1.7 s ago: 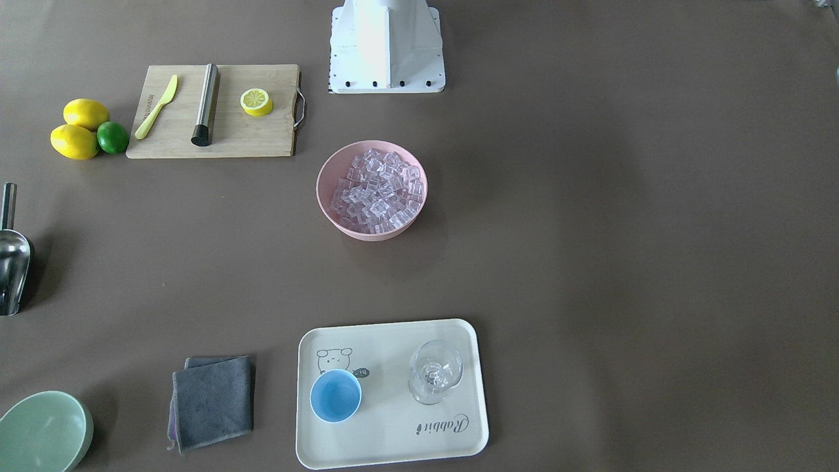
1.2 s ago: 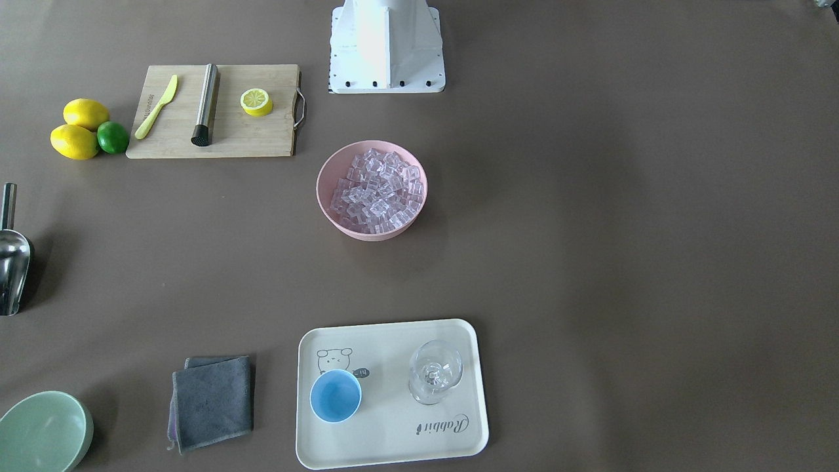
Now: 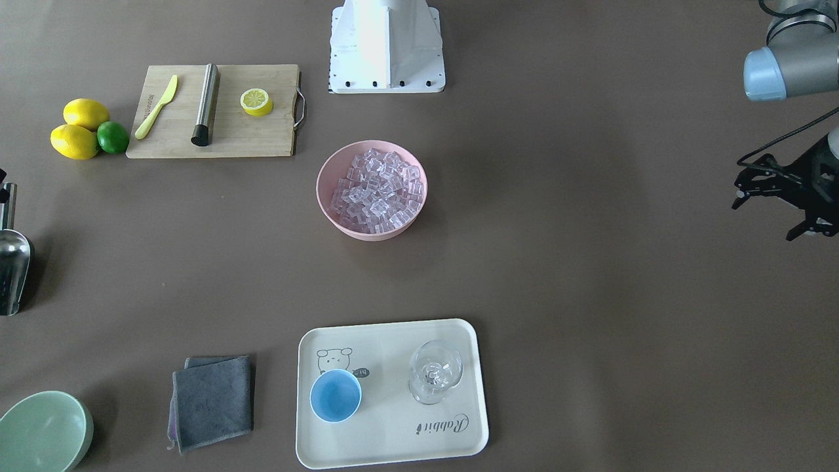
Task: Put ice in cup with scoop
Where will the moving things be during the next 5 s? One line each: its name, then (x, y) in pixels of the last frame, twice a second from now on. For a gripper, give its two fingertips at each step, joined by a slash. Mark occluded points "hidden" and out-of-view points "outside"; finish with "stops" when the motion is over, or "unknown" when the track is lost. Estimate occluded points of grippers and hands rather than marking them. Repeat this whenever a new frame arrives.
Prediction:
metal scoop: (9, 260) (9, 260) (9, 260) (18, 255) (33, 248) (65, 240) (118, 231) (202, 195) (275, 161) (300, 150) (319, 164)
robot's left gripper: (793, 236)/(741, 208) (695, 232)/(656, 196) (627, 223)/(599, 183) (545, 207)/(530, 166) (495, 206)/(487, 166) (460, 207)/(454, 169) (440, 216)/(434, 177) (434, 221)/(430, 182) (426, 225)/(422, 186) stops
robot's right gripper: (5, 200)/outside (34, 205)/outside (42, 210)/(1, 213) (29, 208)/(18, 209) (39, 198)/(28, 201) (57, 194)/(45, 200) (78, 187)/(66, 195) (159, 167)/(151, 177) (207, 126)/(203, 136) (233, 118)/(232, 129) (255, 131)/(254, 141)

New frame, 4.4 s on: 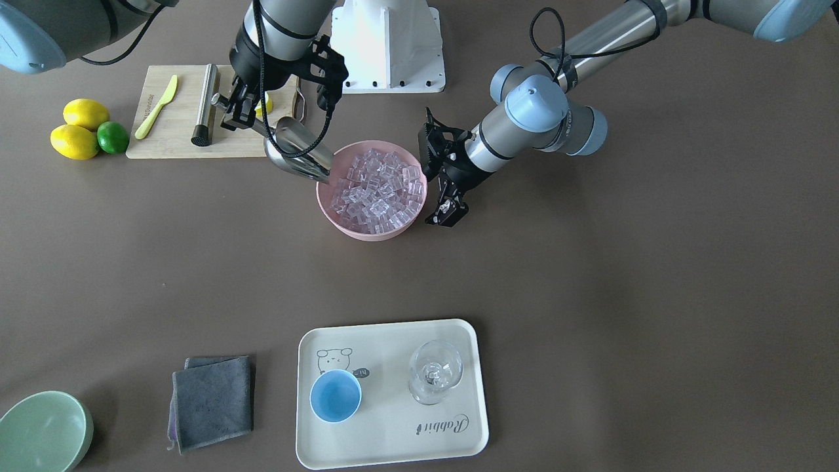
metal scoop: (296, 147) (315, 161) (332, 173) (345, 182) (349, 186) (351, 189) (353, 192) (352, 193) (351, 194) (339, 201) (326, 207)
cluster of clear ice cubes: (375, 194) (375, 194) (377, 195) (382, 197) (384, 199) (386, 200) (388, 201) (387, 202) (385, 203) (368, 212) (350, 221)
clear ice cube: (381, 224) (381, 224) (384, 229) (391, 240) (403, 261) (418, 284) (430, 304) stops
clear ice cube: (399, 218) (399, 218) (403, 225) (415, 242) (426, 251) (437, 258) (447, 264) stops
clear ice cube: (409, 207) (409, 207) (410, 208) (411, 209) (413, 211) (415, 212) (417, 215) (421, 225) (425, 235) stops
robot's right gripper: (231, 117)/(229, 128) (246, 129)/(245, 139) (278, 143)/(277, 154) (289, 160)/(288, 170) (275, 164)/(274, 174) (286, 173)/(284, 182) (296, 179)/(294, 188) (295, 187)/(292, 195) (291, 181)/(287, 190) (282, 179)/(277, 188) (273, 179)/(267, 188)

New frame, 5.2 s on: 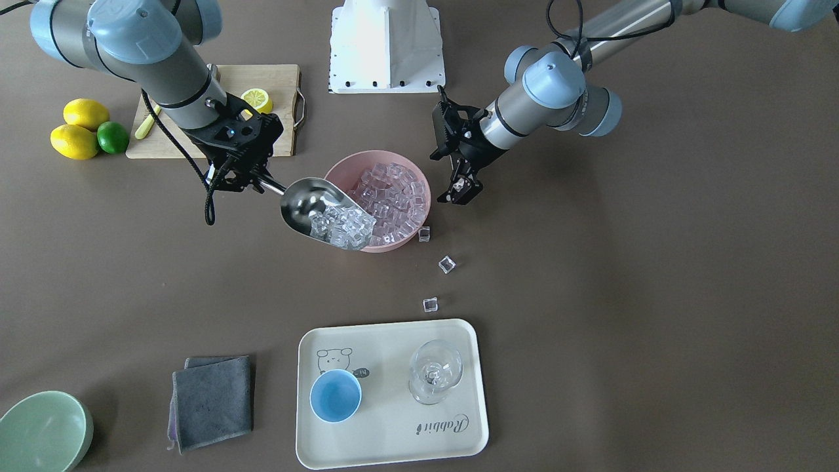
metal scoop: (321, 210) (293, 265) (270, 317) (281, 352) (285, 345) (286, 342) (287, 342) (287, 347) (288, 348) (290, 349) (224, 328)
cluster of clear ice cubes: (343, 224) (313, 281) (288, 335) (295, 369) (300, 363) (302, 360) (303, 361) (305, 369) (323, 384) (341, 398) (343, 400)
robot's left gripper: (437, 203)/(430, 164) (472, 197)/(459, 156) (525, 197)/(493, 160) (646, 208)/(601, 178) (807, 238)/(750, 218) outside/(823, 223) outside outside outside stops
robot's right gripper: (270, 181)/(263, 190) (252, 206)/(243, 214) (236, 260)/(225, 268) (245, 286)/(234, 294) (243, 279)/(232, 287) (241, 272)/(230, 281) (241, 276)/(231, 285) (239, 277)/(228, 286) (233, 274)/(222, 283) (232, 279)/(221, 289) (224, 273)/(213, 283)

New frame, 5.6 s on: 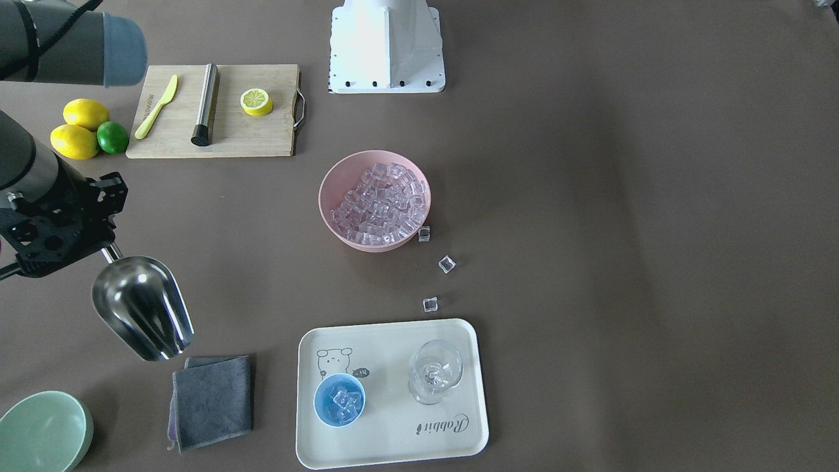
metal scoop: (139, 302) (53, 273) (9, 257) (29, 261) (48, 265) stops
robot's right gripper: (111, 224)/(97, 231) (30, 186)/(16, 189) (20, 194)/(8, 194) (59, 200)/(48, 201) (68, 205)/(56, 206) (73, 188)/(34, 193) (6, 169)/outside outside outside stops

